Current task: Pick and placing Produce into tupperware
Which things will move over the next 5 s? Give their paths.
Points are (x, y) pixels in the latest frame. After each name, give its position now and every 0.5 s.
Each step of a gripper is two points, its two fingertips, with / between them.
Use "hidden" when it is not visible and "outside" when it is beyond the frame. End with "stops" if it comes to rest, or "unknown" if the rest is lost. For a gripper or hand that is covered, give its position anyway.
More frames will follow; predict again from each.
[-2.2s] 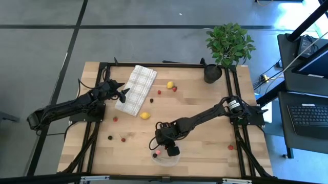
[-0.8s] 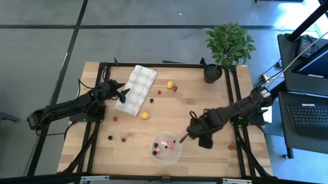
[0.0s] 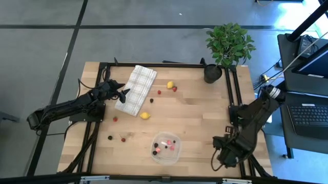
robot's right gripper: (226, 150)/(227, 143) (230, 148)/(230, 141) (229, 151)/(228, 145) (230, 149)/(229, 143) (232, 151)/(231, 145) (232, 151)/(231, 145) (232, 149)/(232, 146) (215, 151)/(215, 147) (180, 144)/(180, 141) (161, 152)/(161, 148) (159, 149)/(159, 145)

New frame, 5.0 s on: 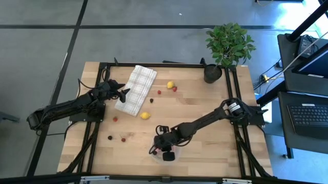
robot's right gripper: (159, 149)/(159, 145) (160, 149)/(159, 145) (160, 149)/(159, 145) (160, 149)/(159, 145) (160, 151)/(159, 144) (164, 136)/(163, 128) (176, 101)/(177, 94) (177, 87)/(179, 80) (176, 88)/(178, 78) (172, 89)/(177, 81) (172, 90)/(177, 82)

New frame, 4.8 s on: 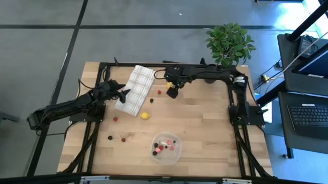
strawberry with green top: hidden hidden hidden hidden hidden hidden hidden hidden (166, 134) (161, 143) (159, 146)
robot's right gripper: (172, 92)/(178, 84) (172, 90)/(178, 82) (173, 92)/(179, 84) (174, 90)/(178, 85) (174, 90)/(177, 86) (174, 89)/(176, 86) (176, 90)/(177, 87) (173, 106)/(174, 103) (168, 138)/(167, 134) (166, 147)/(165, 142) (166, 147)/(165, 143)

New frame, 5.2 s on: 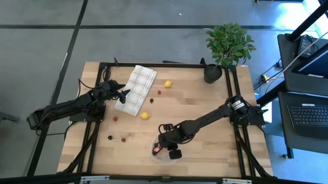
robot's right gripper: (167, 147)/(166, 143) (167, 147)/(166, 143) (166, 148)/(165, 143) (166, 148)/(165, 143) (166, 148)/(164, 143) (166, 148)/(164, 142) (165, 145)/(164, 140) (165, 146)/(163, 139) (165, 146)/(164, 138) (165, 122)/(164, 113) (164, 87)/(166, 79)

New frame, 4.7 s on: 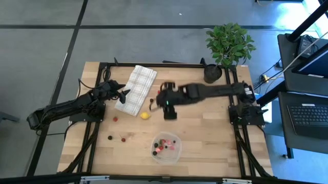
yellow lemon: hidden hidden hidden hidden hidden (168, 84) (167, 83) (166, 82) (165, 80) (163, 107) hidden
robot's right gripper: (162, 107)/(162, 98) (166, 83)/(169, 74) (168, 81)/(169, 69) (169, 88)/(168, 77) (169, 87)/(168, 77) (169, 90)/(168, 80) (170, 88)/(169, 82) (169, 86)/(169, 81) (166, 86)/(166, 80) (167, 111)/(166, 103) (169, 142)/(168, 134)

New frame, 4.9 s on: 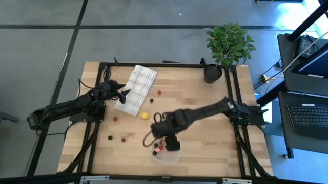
robot's right gripper: (168, 139)/(166, 131) (168, 152)/(167, 144) (167, 157)/(165, 149) (167, 158)/(166, 150) (167, 161)/(165, 153) (167, 162)/(165, 153) (167, 162)/(165, 153) (167, 162)/(165, 152) (169, 162)/(167, 150) (168, 153)/(167, 142) (164, 127)/(164, 115)

